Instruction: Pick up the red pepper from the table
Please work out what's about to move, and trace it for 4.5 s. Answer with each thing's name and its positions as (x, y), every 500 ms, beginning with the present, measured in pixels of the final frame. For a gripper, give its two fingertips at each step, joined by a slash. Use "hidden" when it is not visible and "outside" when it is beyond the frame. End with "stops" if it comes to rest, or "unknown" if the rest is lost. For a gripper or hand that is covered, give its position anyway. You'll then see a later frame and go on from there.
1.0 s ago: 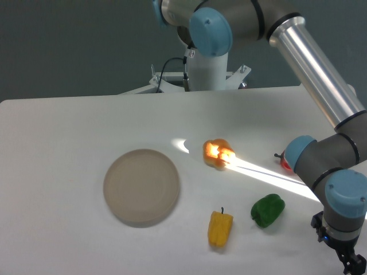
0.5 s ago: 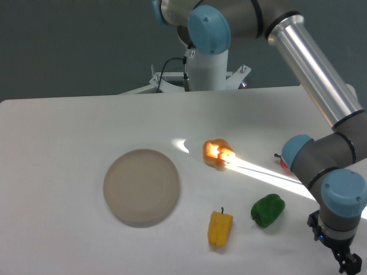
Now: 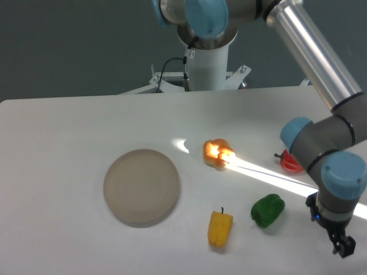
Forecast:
red pepper: (294, 160) (294, 160) (294, 160) (294, 160) (294, 160) (294, 160) (294, 160) (296, 166) (298, 173) (299, 177)
gripper: (341, 252)/(317, 221) (346, 211)/(336, 179) (352, 181)/(349, 152) (324, 169)/(322, 142) (309, 170)/(307, 144) (300, 168)/(298, 143) (297, 171)/(295, 146) (298, 169)/(297, 153) (305, 173)/(303, 159) (297, 199)/(291, 184)

